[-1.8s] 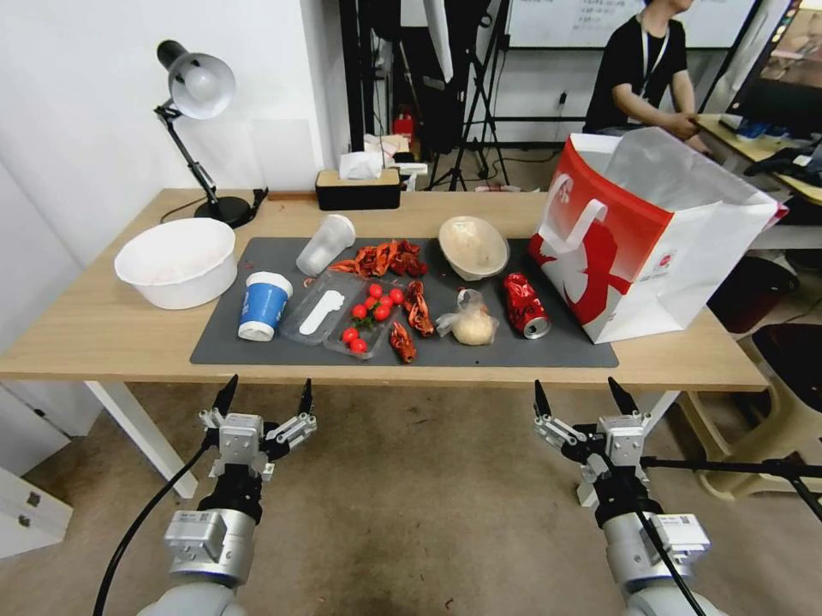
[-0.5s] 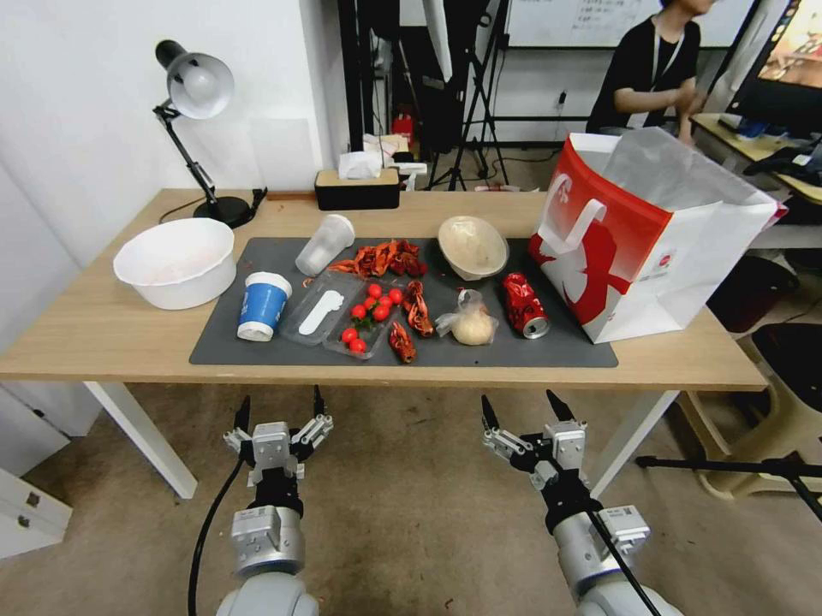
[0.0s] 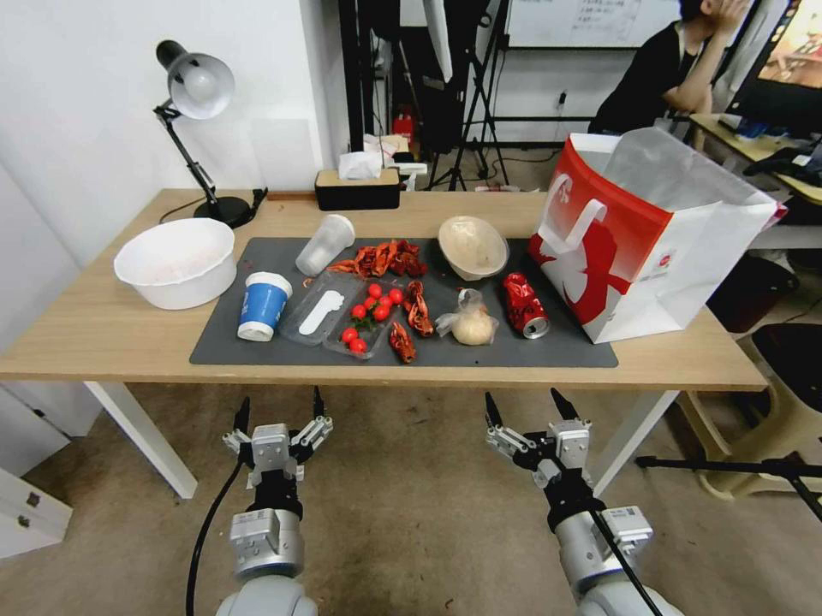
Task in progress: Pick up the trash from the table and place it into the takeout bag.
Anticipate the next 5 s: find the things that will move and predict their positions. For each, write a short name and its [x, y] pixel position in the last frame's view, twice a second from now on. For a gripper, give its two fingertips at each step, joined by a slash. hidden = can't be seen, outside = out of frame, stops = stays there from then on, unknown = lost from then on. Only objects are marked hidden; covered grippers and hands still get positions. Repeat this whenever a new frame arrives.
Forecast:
crushed red soda can: [525, 305] [525, 305] [525, 305] [526, 305] [527, 304] [533, 273] [577, 190] [628, 135] hidden hidden hidden
robot's left gripper: [251, 399]/[317, 389] [252, 397]/[318, 388] [254, 397]/[320, 390] [246, 402]/[313, 394] [245, 403]/[312, 395] [245, 403]/[311, 395] [238, 402]/[306, 393] [234, 405]/[303, 395] [228, 406]/[298, 395] stops
robot's right gripper: [550, 389]/[487, 393] [552, 380]/[489, 384] [566, 308]/[506, 315] [575, 303]/[520, 303] [553, 306]/[509, 305] [542, 311]/[515, 310] [595, 190]/[560, 192] [681, 146]/[646, 139] [708, 160]/[647, 148] [684, 141]/[619, 133] [601, 243]/[538, 251]

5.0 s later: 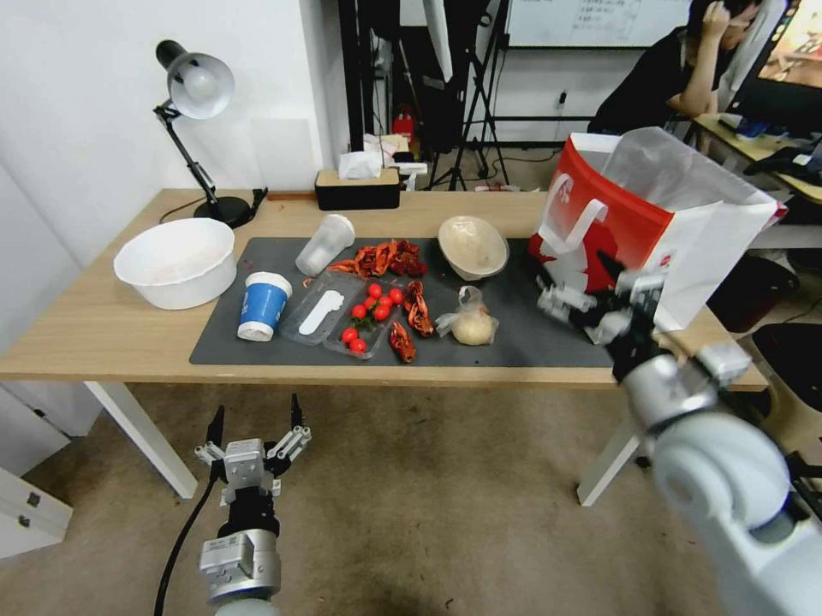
bun in clear plastic bag: [470, 321] [470, 321] [470, 321] [470, 321] [470, 321] [470, 321] [468, 321] [466, 319] [473, 311] [542, 213] [617, 166]
robot's right gripper: [601, 243]/[538, 251] [602, 348]/[540, 349] [593, 391]/[533, 390] [588, 393]/[528, 392] [558, 372]/[501, 376] [511, 312]/[459, 320] [489, 311]/[442, 322] [487, 316]/[445, 325] [484, 312]/[463, 315] [550, 199]/[544, 200] [658, 123]/[651, 123]

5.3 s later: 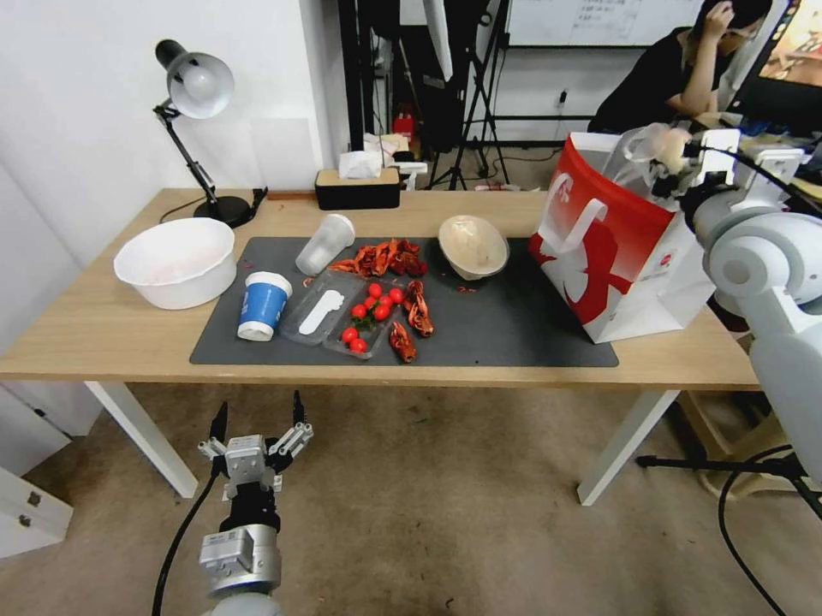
bun in clear plastic bag: [661, 149] [667, 172] hidden hidden hidden hidden hidden hidden hidden hidden hidden
robot's right gripper: [675, 153]/[659, 153] [699, 163]/[646, 163] [712, 167]/[640, 167] [679, 137]/[611, 136] [638, 197]/[572, 205] [593, 314]/[534, 317] [586, 368]/[529, 368] [569, 370]/[514, 368] [530, 300]/[493, 277] [501, 284]/[481, 247] [493, 280]/[479, 241]

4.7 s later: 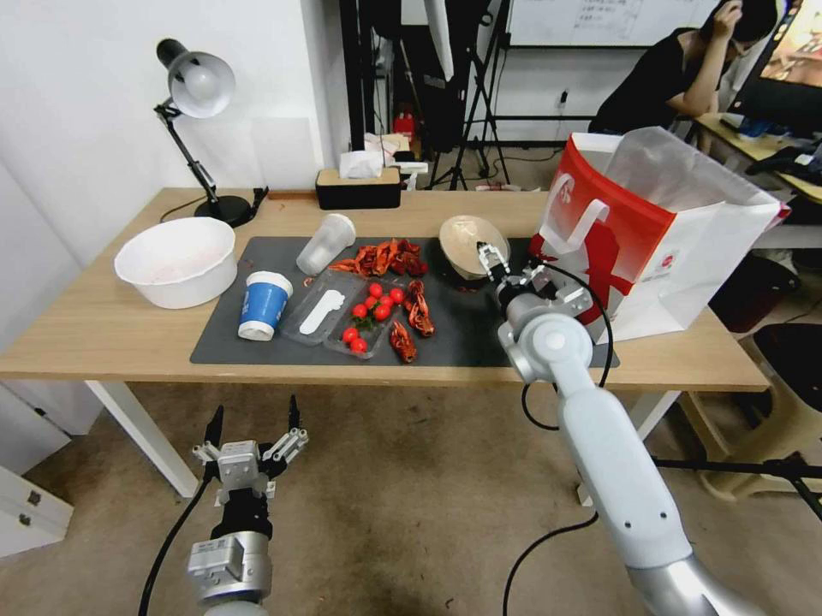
beige paper bowl: [473, 248] [473, 248] [473, 245] [544, 166] [615, 88] [657, 124] hidden hidden hidden hidden hidden
robot's right gripper: [499, 280]/[482, 240] [488, 277]/[477, 246] [477, 269]/[474, 262] [490, 253]/[490, 253] [649, 101]/[649, 101] [708, 144]/[698, 143] [729, 144]/[671, 138] [679, 142]/[607, 134] [627, 228]/[561, 227] [595, 344]/[531, 347] [579, 381]/[517, 383]

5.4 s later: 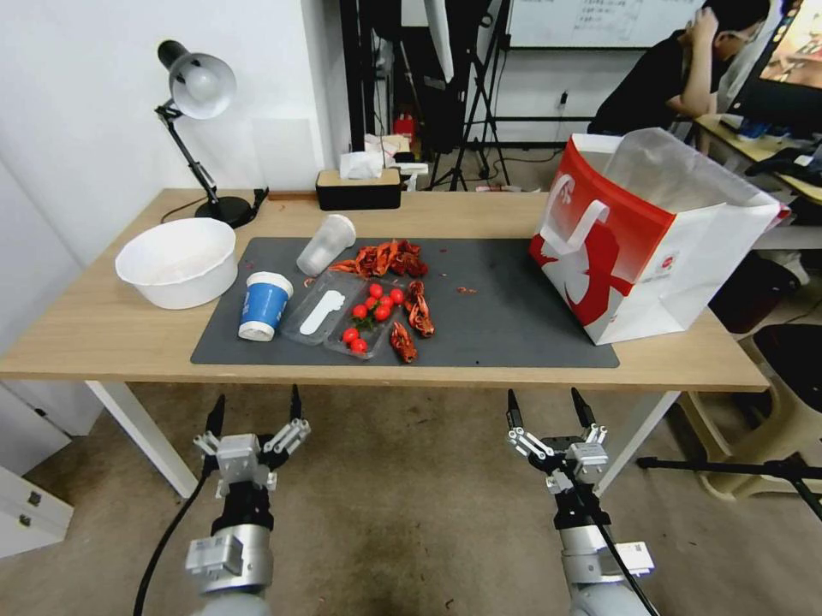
blue paper cup with white lid: [263, 305] [263, 305] [263, 305] [263, 305] [265, 305] [269, 301] [293, 272] [345, 214] [397, 155] [610, 118] [698, 122]
robot's left gripper: [225, 395]/[294, 385] [222, 341]/[286, 332] [227, 285]/[287, 284] [245, 283]/[299, 286] [247, 285]/[299, 285] [265, 296]/[295, 294] [276, 271]/[288, 270] [303, 216]/[303, 216] [425, 147]/[425, 147] [621, 115]/[622, 115] [701, 130]/[702, 130]
robot's right gripper: [575, 388]/[513, 390] [577, 386]/[515, 389] [573, 391]/[511, 394] [574, 397]/[512, 399] [575, 402]/[514, 402] [578, 404]/[517, 404] [576, 406]/[515, 406] [573, 405]/[512, 405] [577, 409]/[515, 408] [585, 414]/[522, 410] [588, 418]/[525, 413]

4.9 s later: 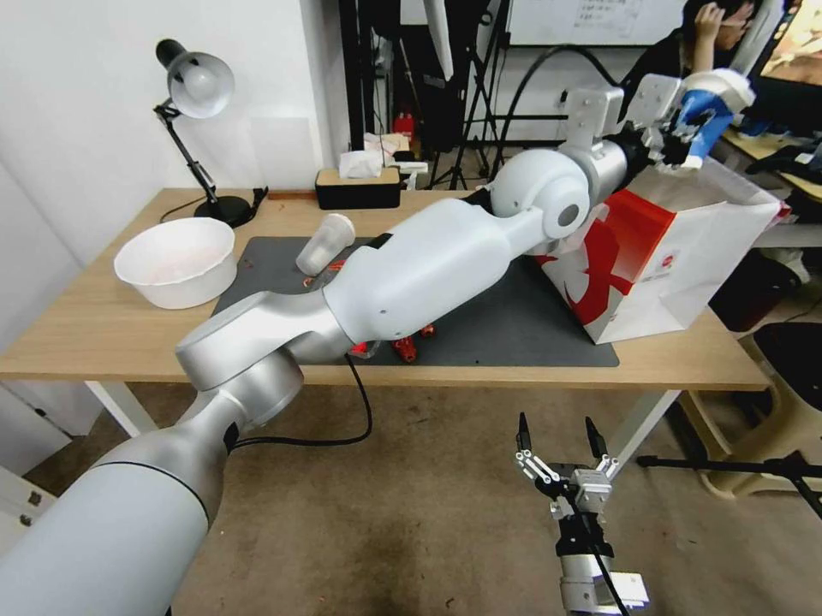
blue paper cup with white lid: [703, 117] [679, 145] hidden hidden hidden hidden hidden hidden hidden hidden hidden
robot's left gripper: [704, 119]/[704, 119] [670, 140]/[700, 148] [633, 134]/[702, 154] [536, 137]/[600, 153] [427, 199]/[483, 211] [337, 262]/[394, 274] [262, 304]/[324, 313] [224, 356]/[291, 353] [228, 362]/[293, 360] [246, 329]/[307, 328] [278, 250]/[332, 256]
robot's right gripper: [589, 417]/[525, 413] [587, 419]/[523, 415] [583, 417]/[520, 413] [580, 411]/[519, 408] [583, 415]/[521, 412] [584, 415]/[519, 413] [592, 398]/[526, 399] [595, 396]/[529, 397] [593, 396]/[528, 397] stops

